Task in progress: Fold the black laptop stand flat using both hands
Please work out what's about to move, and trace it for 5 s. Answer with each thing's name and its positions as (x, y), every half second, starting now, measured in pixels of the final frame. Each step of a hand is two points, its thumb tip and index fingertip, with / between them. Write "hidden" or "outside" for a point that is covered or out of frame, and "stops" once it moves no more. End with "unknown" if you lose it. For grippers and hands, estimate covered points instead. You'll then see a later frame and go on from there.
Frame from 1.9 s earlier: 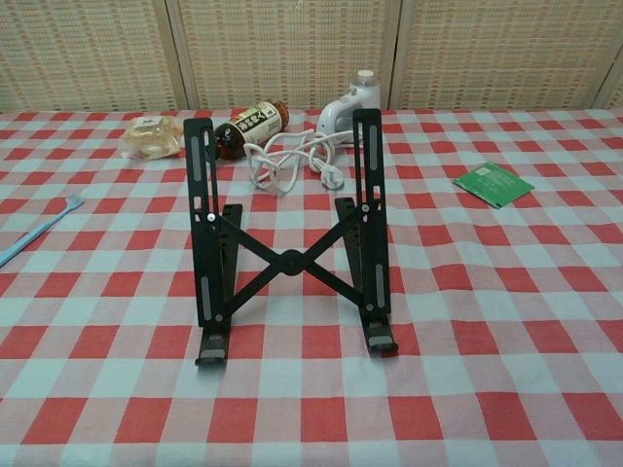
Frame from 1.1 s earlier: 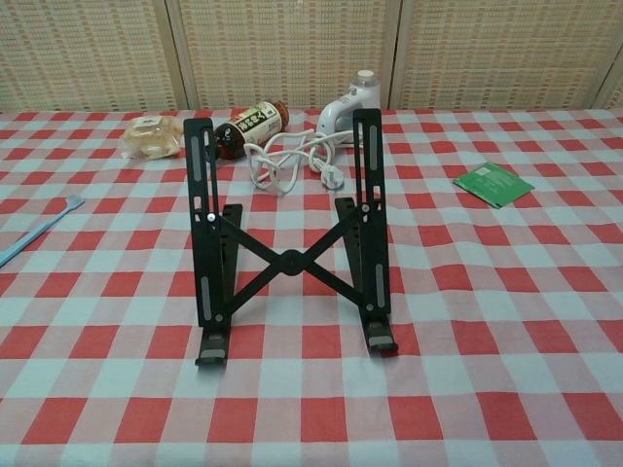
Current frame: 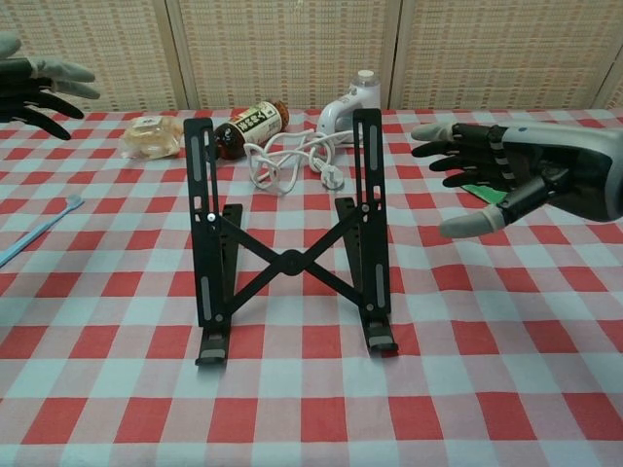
black folding laptop stand: (290, 243) (282, 244) (267, 251) (255, 260) (250, 274) (249, 277) (250, 279) (252, 284) stops
left robot hand: (19, 42)/(93, 77) (97, 55)/(159, 110) (92, 63)/(160, 132) (66, 65)/(138, 146) (25, 80)/(109, 169) (14, 82)/(104, 175) (13, 83)/(102, 176) (15, 83)/(105, 181) (18, 83)/(106, 179) (18, 82)/(111, 177) (35, 211)/(110, 176)
right robot hand: (440, 230)/(412, 134) (379, 238)/(358, 142) (397, 271)/(356, 146) (436, 291)/(374, 137) (462, 255)/(393, 107) (388, 292)/(324, 155) (375, 345)/(307, 211) (383, 367)/(312, 240) (401, 335)/(329, 232) (412, 314)/(339, 228) (448, 166)/(369, 90)

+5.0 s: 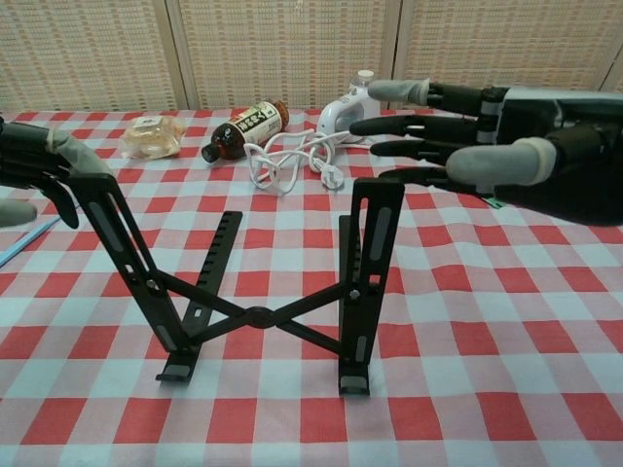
black folding laptop stand: (254, 287) (254, 287) (254, 287) (254, 287) (254, 287) (254, 287) (253, 286) (244, 286) (238, 286) stops
left robot hand: (35, 211)/(110, 176) (76, 306)/(109, 209) (139, 325)/(168, 276) (170, 336)/(188, 302) (175, 333)/(189, 311) (172, 334)/(183, 316) (170, 332)/(180, 315) (165, 331)/(173, 313) (163, 331)/(169, 311) (155, 331)/(165, 311) (151, 330)/(163, 310)
right robot hand: (448, 166)/(369, 90) (456, 126)/(383, 56) (463, 142)/(392, 69) (473, 146)/(400, 71) (475, 148)/(405, 73) (478, 146)/(407, 72) (483, 144)/(411, 70) (486, 142)/(414, 69) (491, 143)/(418, 68) stops

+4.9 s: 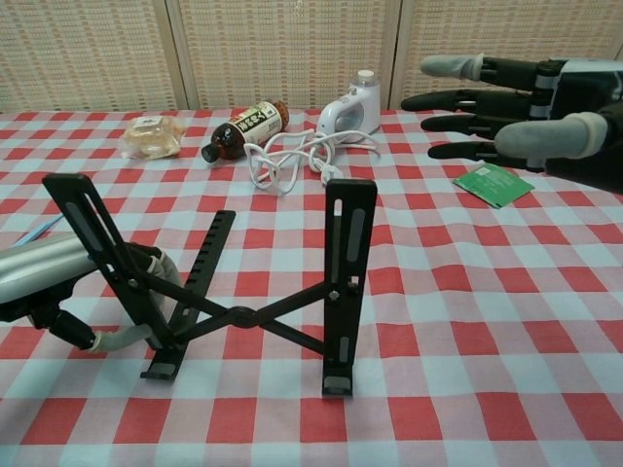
black folding laptop stand: (236, 287) (237, 286) (242, 286) (245, 286) (245, 286) (244, 285) (243, 284) (243, 284) (246, 287) (246, 288) (255, 270)
left robot hand: (151, 331)/(163, 310) (152, 329)/(164, 309) (155, 330)/(165, 310) (158, 331)/(166, 310) (158, 332)/(166, 310) (157, 331)/(166, 310) (156, 332)/(165, 310) (156, 331)/(165, 310) (147, 334)/(194, 265) (99, 297)/(159, 192) (43, 245)/(98, 137)
right robot hand: (495, 140)/(421, 66) (497, 154)/(422, 74) (463, 247)/(409, 180) (420, 326)/(389, 271) (373, 338)/(363, 288) (352, 333)/(348, 281) (347, 329)/(344, 278) (347, 329)/(345, 278) (348, 330)/(329, 274) (325, 294)/(298, 161) (307, 214)/(310, 91)

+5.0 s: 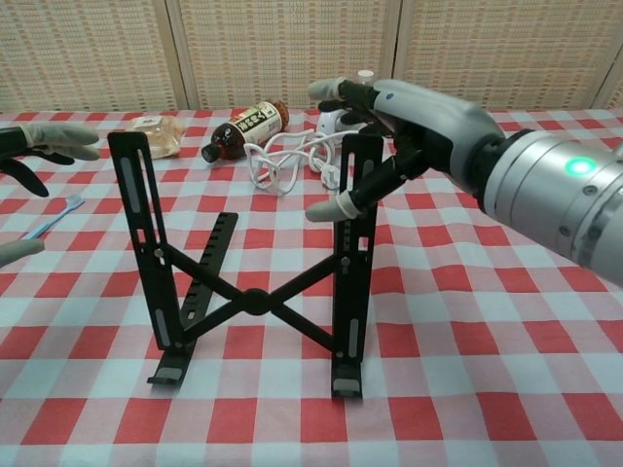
black folding laptop stand: (255, 270) (270, 297) (270, 297) (270, 297) (270, 297) (270, 297) (270, 297) (263, 295) (259, 292) (255, 296) (253, 300)
left robot hand: (43, 245)/(98, 137) (51, 225)/(104, 122) (120, 230)/(184, 145) (158, 245)/(224, 172) (174, 256)/(236, 187) (180, 262)/(240, 192) (183, 266)/(241, 194) (183, 268)/(244, 195) (188, 272)/(249, 194) (198, 270)/(251, 191) (168, 247)/(215, 163)
right robot hand: (307, 214)/(310, 91) (345, 126)/(355, 0) (379, 231)/(302, 86) (392, 289)/(288, 170) (393, 313)/(291, 216) (380, 318)/(281, 232) (365, 322)/(269, 237) (356, 319)/(257, 235) (338, 312)/(239, 223) (315, 311)/(216, 214) (316, 319)/(201, 239)

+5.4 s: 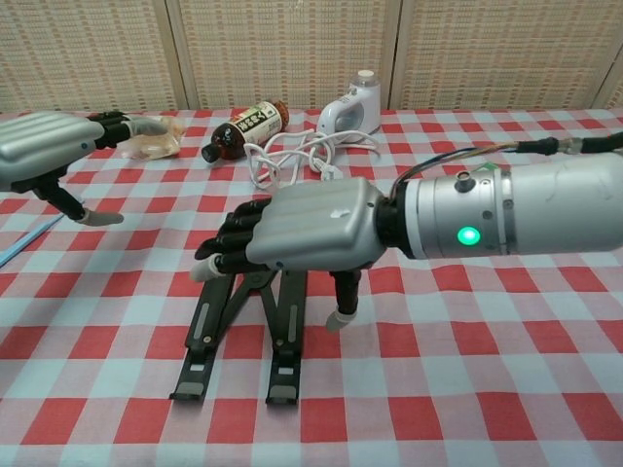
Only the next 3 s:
black folding laptop stand: (253, 300) (253, 300) (253, 300) (251, 300) (264, 302) stops
left robot hand: (123, 219)/(166, 129) (106, 217)/(149, 125) (99, 214)/(139, 123) (97, 214)/(135, 123) (101, 220)/(141, 127) (101, 211)/(142, 120) (26, 185)/(56, 89)
right robot hand: (329, 327)/(192, 275) (316, 333)/(181, 309) (312, 338)/(180, 319) (304, 337)/(172, 319) (293, 335)/(220, 322) (301, 312)/(170, 272) (406, 206)/(306, 125)

